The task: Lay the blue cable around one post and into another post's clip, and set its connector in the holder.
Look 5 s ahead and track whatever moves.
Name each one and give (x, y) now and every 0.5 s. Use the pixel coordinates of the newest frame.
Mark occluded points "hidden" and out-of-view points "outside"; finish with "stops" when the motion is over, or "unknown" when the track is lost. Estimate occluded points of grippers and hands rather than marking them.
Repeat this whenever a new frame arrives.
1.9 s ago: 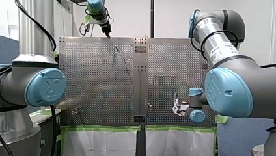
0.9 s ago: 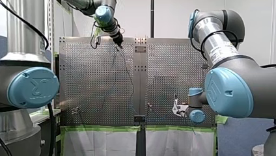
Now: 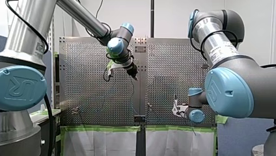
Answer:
robot's left gripper: (136, 74) (133, 92) (129, 103) (128, 111) (133, 113) (139, 116) (143, 115) (147, 116) (149, 112) (147, 114) (148, 111)
robot's right gripper: (185, 108) (184, 108) (181, 109) (174, 104) (172, 103) (170, 102) (168, 101) (166, 100) (166, 100) (167, 101) (169, 100)

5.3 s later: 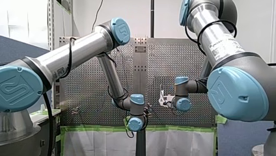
blue cable: (134, 113) (133, 113) (132, 113) (132, 113) (132, 113) (134, 113) (135, 113) (135, 113) (136, 110) (136, 108) (135, 107)
robot's left gripper: (146, 112) (147, 109) (142, 108) (138, 110) (140, 109) (142, 109) (142, 106) (142, 109) (142, 106) (140, 105) (137, 109)
robot's right gripper: (170, 99) (171, 100) (171, 108) (171, 107) (174, 106) (177, 106) (179, 105) (180, 103) (184, 105) stops

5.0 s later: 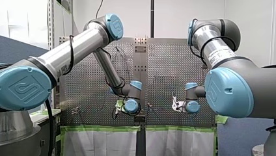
robot's left gripper: (137, 109) (142, 107) (145, 108) (144, 108) (144, 108) (144, 108) (142, 106) (131, 99) (123, 90) (122, 79) (116, 68)

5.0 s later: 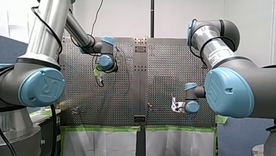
blue cable: (135, 108) (135, 108) (135, 108) (135, 108) (135, 108) (135, 108) (135, 108) (137, 108) (139, 108) (144, 107) (147, 105)
robot's left gripper: (116, 68) (114, 55) (114, 55) (115, 59) (115, 57) (113, 62) (110, 62) stops
robot's right gripper: (183, 107) (183, 107) (183, 107) (183, 107) (183, 107) (183, 107) (183, 107) (184, 101) (182, 90) (185, 75) (189, 67)

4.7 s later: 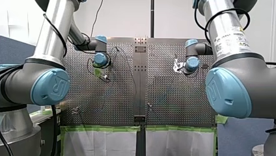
blue cable: (145, 106) (148, 104) (151, 102) (154, 101) stops
robot's right gripper: (187, 71) (192, 63) (199, 52) (206, 50) (206, 61) (208, 59) (210, 63) (209, 64) (208, 66) (207, 65) (206, 68)

